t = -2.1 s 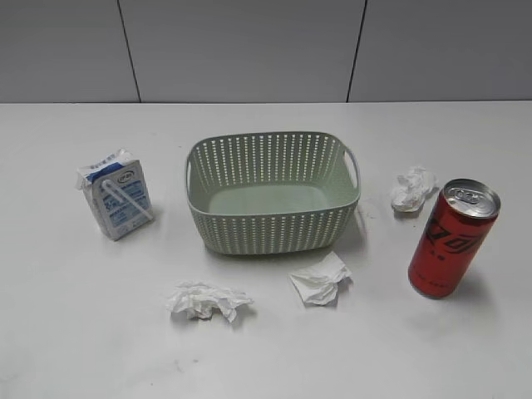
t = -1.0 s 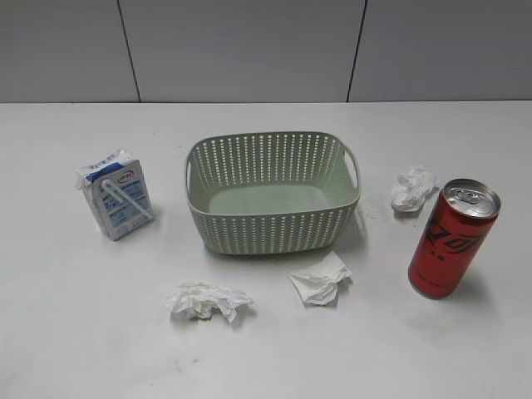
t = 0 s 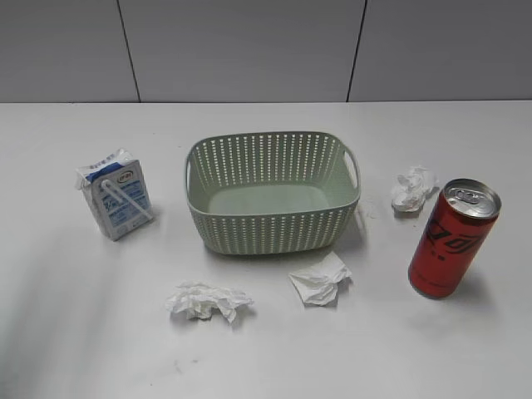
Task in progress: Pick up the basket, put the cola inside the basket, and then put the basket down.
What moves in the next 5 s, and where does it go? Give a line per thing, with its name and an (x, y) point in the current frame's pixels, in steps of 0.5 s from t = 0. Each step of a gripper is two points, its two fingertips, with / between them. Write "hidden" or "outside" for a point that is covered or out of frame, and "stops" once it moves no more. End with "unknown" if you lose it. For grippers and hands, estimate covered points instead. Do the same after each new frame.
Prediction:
green plastic basket: (273, 192) (273, 192) (273, 192) (273, 192) (274, 194) (277, 189) (272, 178) (259, 185) (249, 190) (249, 186) (247, 184)
robot's left gripper: outside (73, 89)/(125, 82) (163, 180)/(210, 183) (179, 199)/(223, 199) (193, 207)/(210, 207) (202, 207)/(203, 207) (192, 181)/(193, 181) (168, 199)/(169, 199) (167, 197)/(167, 197) (169, 194)/(169, 194) (164, 190)/(165, 190)
robot's right gripper: outside outside outside outside outside outside outside outside outside (441, 166)/(506, 166) (419, 203)/(482, 206)

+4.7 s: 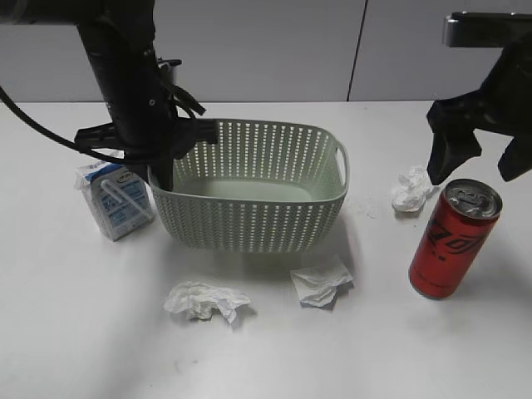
green plastic basket: (249, 185) (245, 184) (246, 182) (247, 181) (246, 177) (251, 176) (278, 183) (288, 182) (286, 184) (282, 184) (259, 176)
red cola can: (453, 239) (453, 239) (453, 239) (454, 239) (481, 176) (461, 65) (357, 102) (312, 124) (296, 139) (291, 144) (267, 178)
robot's left gripper: (168, 192)/(168, 192) (164, 190)/(165, 190) (166, 188)/(167, 188) (166, 188)/(167, 188) (166, 183)/(167, 183) (173, 180)/(173, 180) (199, 186)/(200, 186) (208, 191)/(208, 191) (207, 191)/(208, 191) (204, 191)/(205, 191) (184, 184)/(185, 184)
robot's right gripper: (426, 181)/(490, 183) (417, 219)/(480, 223) (422, 236)/(476, 238) (425, 243)/(474, 245) (453, 185)/(502, 178) (436, 48)/(485, 44) (296, 66)/(341, 64) (276, 111)/(316, 119) (273, 124)/(317, 132) (302, 82)/(352, 88) outside

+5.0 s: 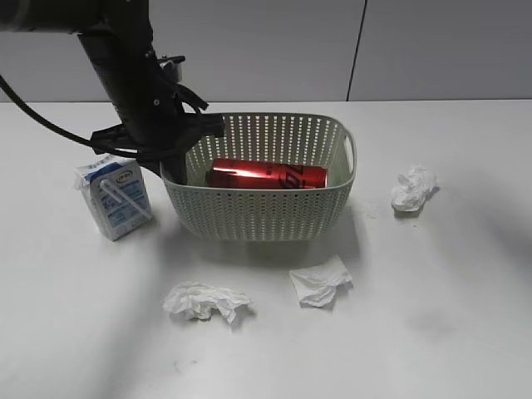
green plastic basket: (259, 176) (258, 172) (258, 171) (257, 172) (257, 172) (260, 162) (259, 148) (255, 136) (268, 133) (267, 142) (266, 150)
red cola can: (267, 178) (268, 165) (268, 164) (267, 164) (267, 164) (270, 155) (264, 154) (254, 161) (266, 156) (266, 163) (266, 170)
robot's left gripper: (184, 184)/(185, 184) (183, 181)/(184, 181) (183, 181)/(184, 181) (183, 181)/(184, 181) (182, 182)/(182, 181) (185, 175)/(185, 175) (186, 161)/(186, 161) (186, 151)/(186, 151) (203, 146)/(203, 146) (194, 151)/(195, 151) (189, 167)/(227, 155)

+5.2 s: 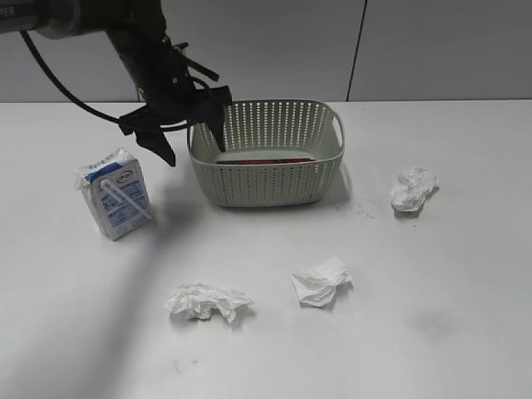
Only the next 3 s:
robot's left gripper: (178, 162)/(221, 149) (125, 24)/(171, 15) outside outside outside outside outside

